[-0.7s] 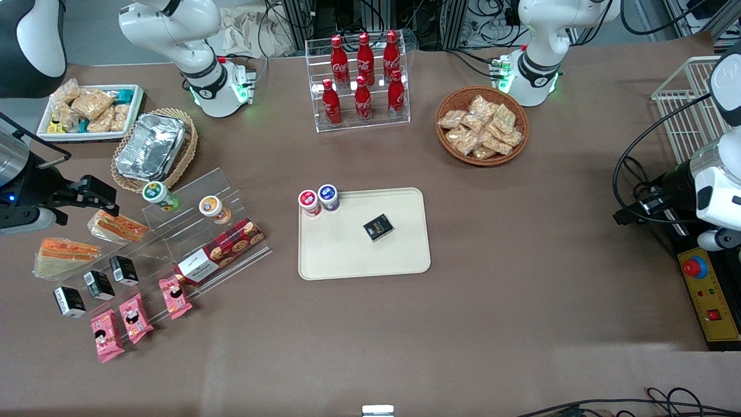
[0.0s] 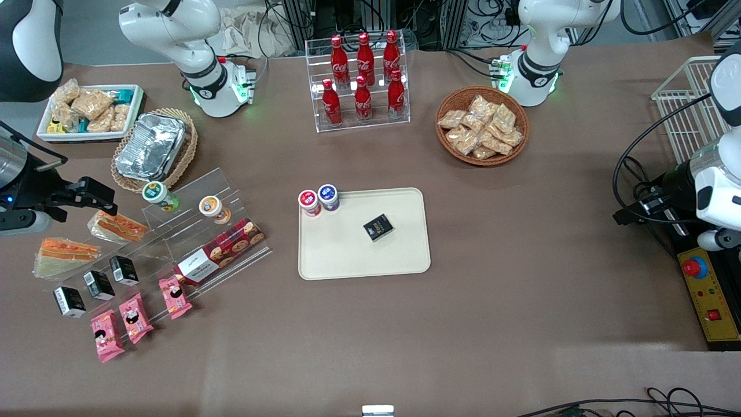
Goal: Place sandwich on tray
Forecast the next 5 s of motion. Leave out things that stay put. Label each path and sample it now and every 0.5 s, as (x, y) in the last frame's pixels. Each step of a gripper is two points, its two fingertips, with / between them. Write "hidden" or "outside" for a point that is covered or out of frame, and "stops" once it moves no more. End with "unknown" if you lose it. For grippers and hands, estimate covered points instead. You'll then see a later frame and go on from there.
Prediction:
wrapped triangular sandwich: (66, 256) (66, 256) (66, 256) (66, 256) (66, 256) (66, 256) (66, 256) (66, 256) (53, 257) (43, 254) (67, 251)
gripper: (69, 217)/(115, 212) (88, 197)/(131, 198) (36, 185)/(75, 195) outside/(27, 222) (6, 220)/(10, 254) (25, 231)/(25, 265) (43, 235)/(42, 268) (61, 238)/(58, 268) (56, 249)/(55, 262) (32, 240)/(33, 252) (63, 232)/(73, 240)

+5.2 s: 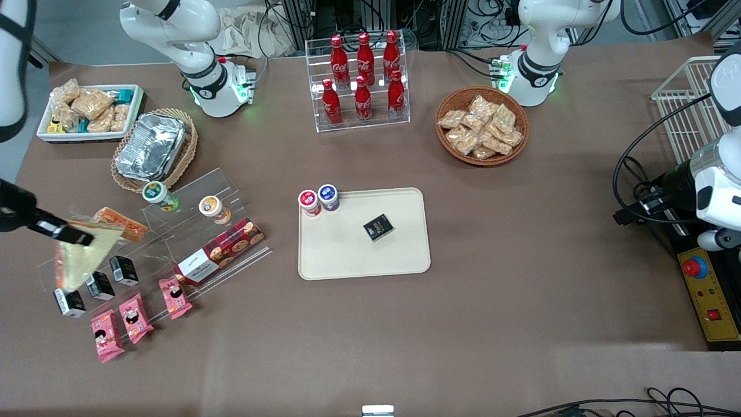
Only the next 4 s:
wrapped triangular sandwich: (85, 251) (197, 238) (309, 224) (365, 236) (363, 249) (358, 254) stops
gripper: (80, 235)/(91, 241) (168, 231)/(185, 227) (283, 212)/(296, 201) (348, 229)/(354, 218) (345, 248)/(348, 236) (345, 255)/(349, 240) (336, 252)/(352, 224) (287, 253)/(316, 227) (205, 239)/(245, 215)

